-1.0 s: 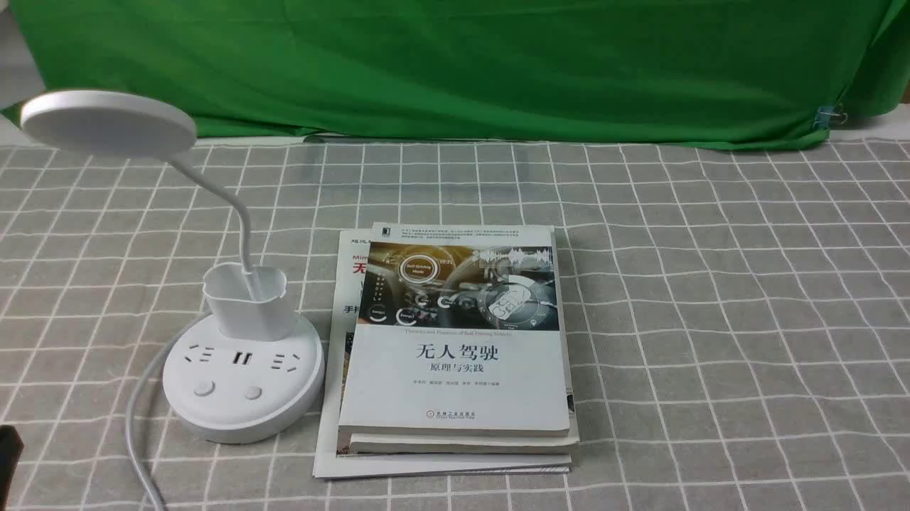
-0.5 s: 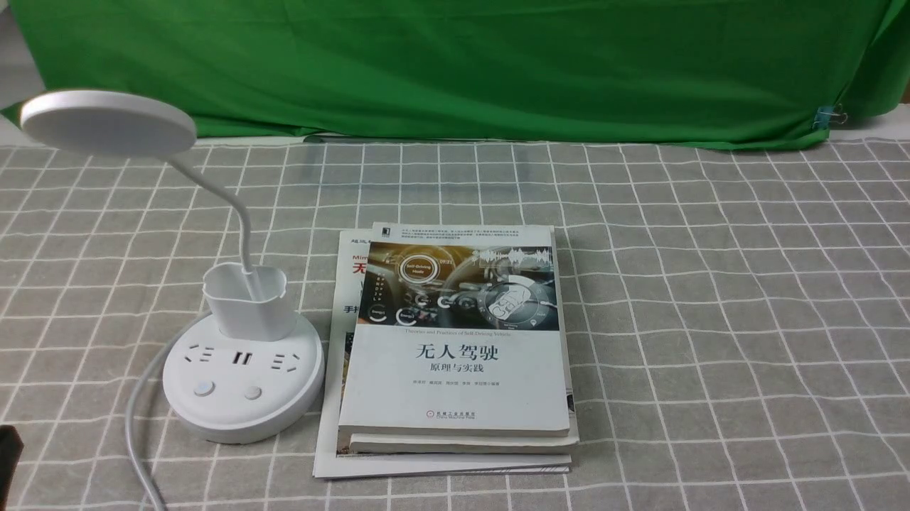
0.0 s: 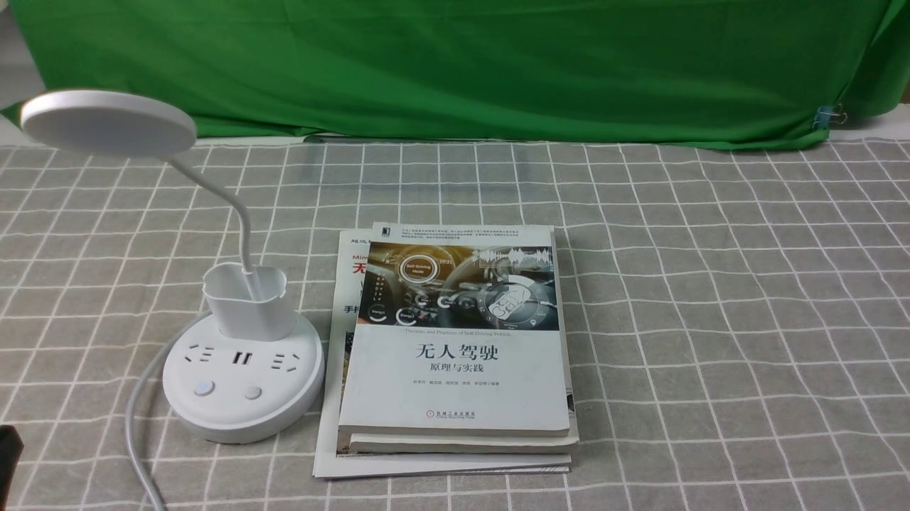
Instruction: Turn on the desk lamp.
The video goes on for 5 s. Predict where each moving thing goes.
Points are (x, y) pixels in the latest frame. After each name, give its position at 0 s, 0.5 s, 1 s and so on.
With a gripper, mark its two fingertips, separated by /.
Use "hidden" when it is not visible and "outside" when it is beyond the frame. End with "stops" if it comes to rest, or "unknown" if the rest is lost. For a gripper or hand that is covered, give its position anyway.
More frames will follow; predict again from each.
robot's left gripper: (3, 437)/(7, 437) outside outside (20, 328)/(23, 328) (150, 354)/(153, 353) (224, 386)/(227, 386) (243, 353)/(245, 354) (245, 375)/(247, 376) (249, 377)/(251, 377) stops

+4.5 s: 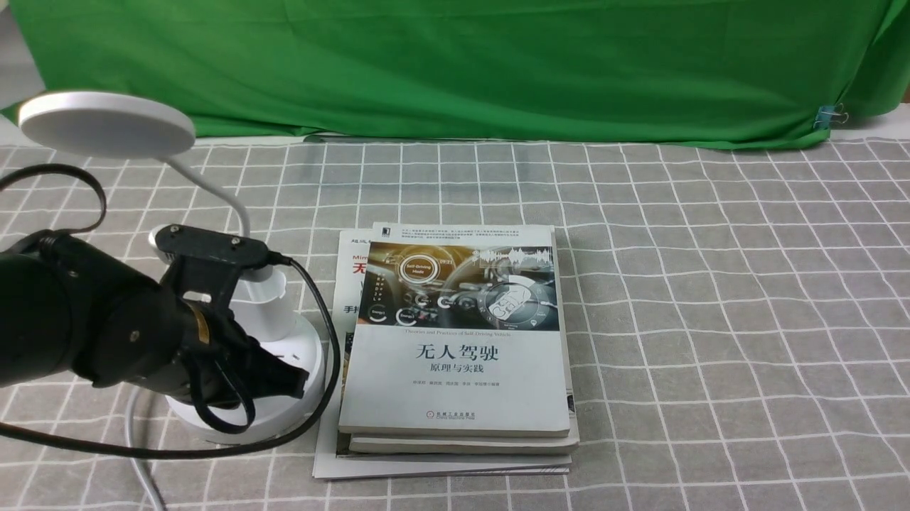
robot's left gripper: (247, 381)/(249, 382) (254, 380)/(256, 380) (235, 374)/(237, 374) (241, 435)/(243, 435) (105, 380)/(107, 381) (47, 375)/(51, 376) outside (14, 450)/(18, 450) stops

